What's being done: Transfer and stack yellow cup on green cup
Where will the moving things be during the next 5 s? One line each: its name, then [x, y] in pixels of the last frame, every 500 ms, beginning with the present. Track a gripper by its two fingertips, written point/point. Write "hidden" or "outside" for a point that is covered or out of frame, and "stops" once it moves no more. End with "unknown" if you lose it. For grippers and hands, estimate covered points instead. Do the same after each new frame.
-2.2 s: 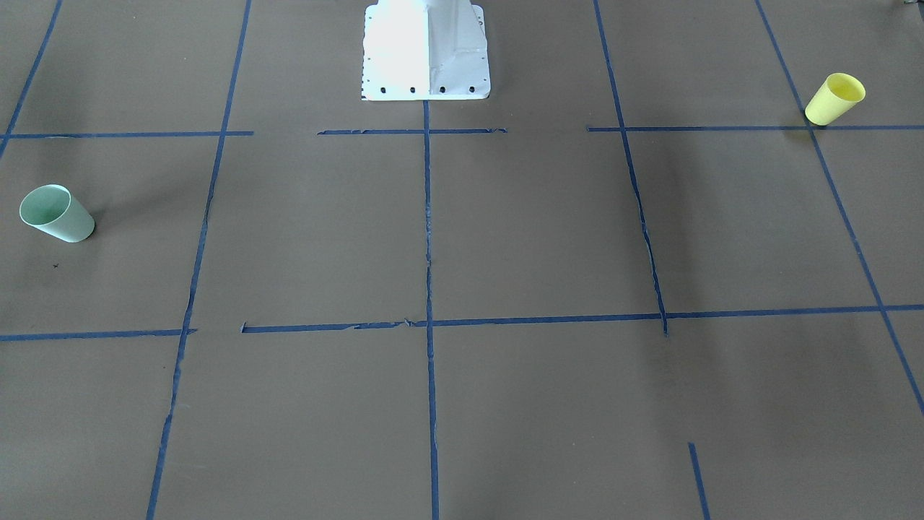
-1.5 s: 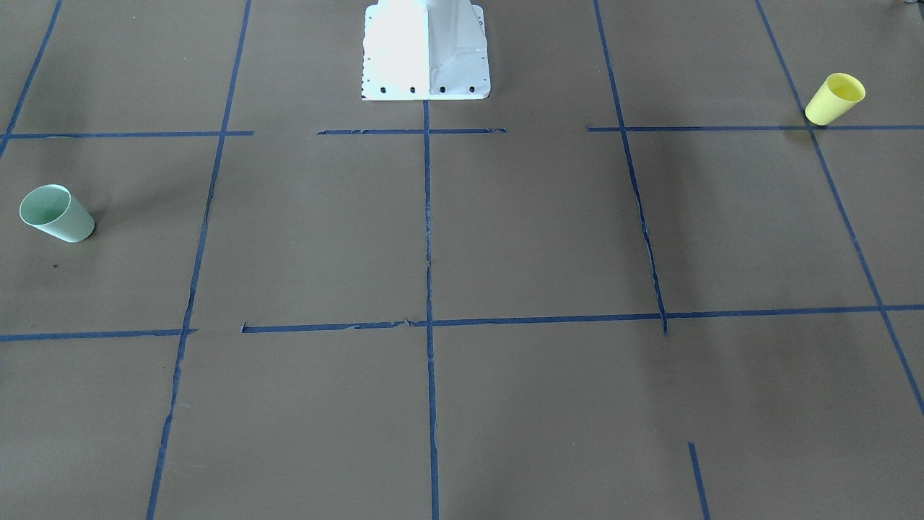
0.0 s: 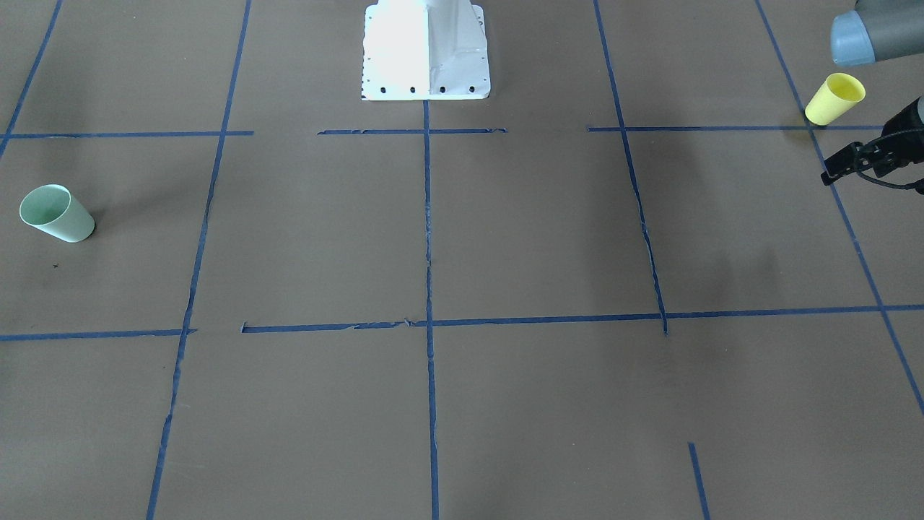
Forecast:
yellow cup: [834, 98] [834, 98] [834, 98] [834, 98] [834, 98] [834, 98] [834, 98] [834, 98] [834, 98] [852, 99] [880, 99]
robot's left gripper: [875, 174]/[826, 181] [846, 153]/[808, 183] [814, 143]/[797, 184] [809, 124]/[811, 166] [811, 96]/[824, 136] [813, 87]/[834, 122] [808, 88]/[831, 120] [813, 88]/[835, 121] [820, 88]/[843, 120] [831, 89]/[853, 120] [868, 84]/[883, 109]

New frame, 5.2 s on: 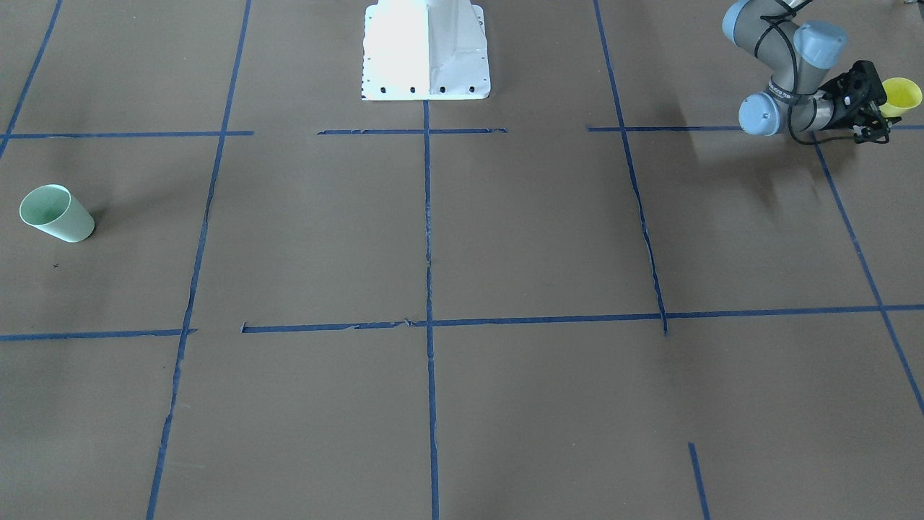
yellow cup: [892, 100] [890, 186] [827, 232] [733, 258] [639, 284] [540, 234] [464, 193] [448, 180] [431, 167] [422, 159] [418, 156]
robot's left gripper: [889, 94]/[900, 122] [908, 166]/[906, 199] [857, 258]/[839, 291] [753, 315]/[719, 337] [655, 295]/[611, 298] [540, 249]/[500, 235] [471, 210]/[437, 188] [451, 201]/[420, 179] [440, 192]/[410, 172] [433, 185]/[403, 164] [430, 181]/[400, 159]
robot's right gripper: outside [1, 152]/outside [2, 160]/outside [6, 163]/outside [22, 164]/outside [66, 176]/[7, 201] [163, 182]/[107, 206] [294, 171]/[239, 189] [369, 164]/[314, 179] [405, 153]/[352, 169] [414, 155]/[363, 173]

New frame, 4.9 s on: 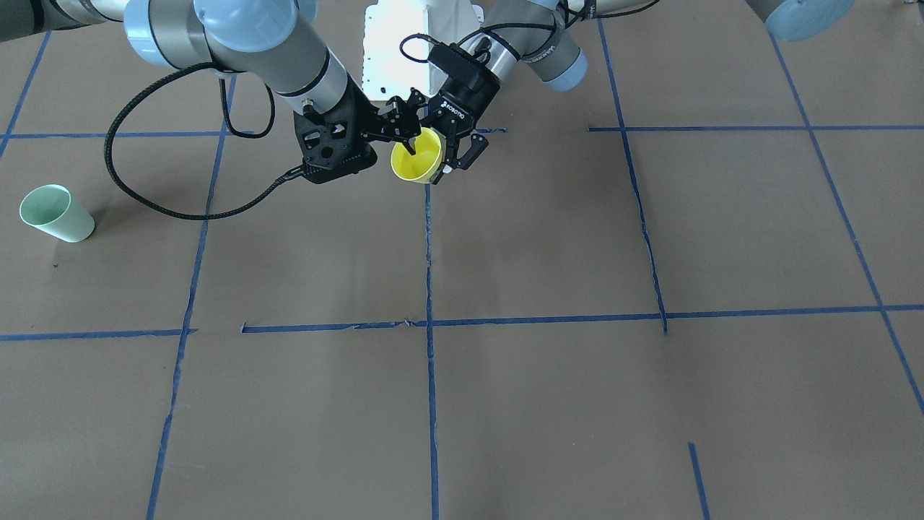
yellow cup: [419, 156] [416, 154] [415, 154] [417, 156] [419, 157] [417, 159] [354, 175] [256, 202] [157, 228] [104, 232] [80, 221]
robot's left gripper: [430, 182]/[400, 160] [428, 180]/[399, 158] [424, 179]/[394, 156] [423, 178]/[393, 155] [430, 177]/[390, 146] [428, 176]/[388, 145] [428, 175]/[387, 144] [426, 174]/[385, 143] [422, 173]/[382, 142] stops
robot's right gripper: [412, 152]/[361, 169] [417, 158]/[367, 176] [419, 157]/[370, 174] [416, 158]/[379, 171] [400, 166]/[398, 167] [399, 167]/[397, 168] [378, 178]/[376, 178] [323, 210]/[322, 210] [171, 230]/[169, 229] [8, 211]/[6, 211] outside

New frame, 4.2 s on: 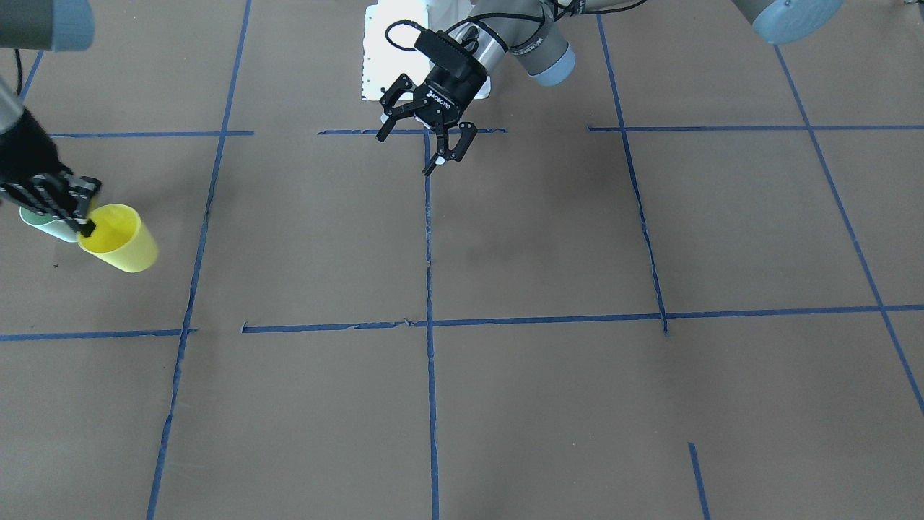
yellow cup: [118, 238] [94, 228] [71, 217] [47, 207] stops
robot's left gripper: [422, 173]/[381, 142] [420, 172]/[380, 140] [419, 171]/[378, 139] [419, 171]/[379, 139] [412, 167]/[371, 135] [428, 194]/[382, 165] [516, 237]/[470, 211] [676, 260]/[628, 241] [860, 269]/[804, 250] outside outside
robot's right gripper: [97, 229]/[95, 229] outside outside outside [18, 175]/outside [23, 186]/outside [0, 197]/outside outside outside outside outside

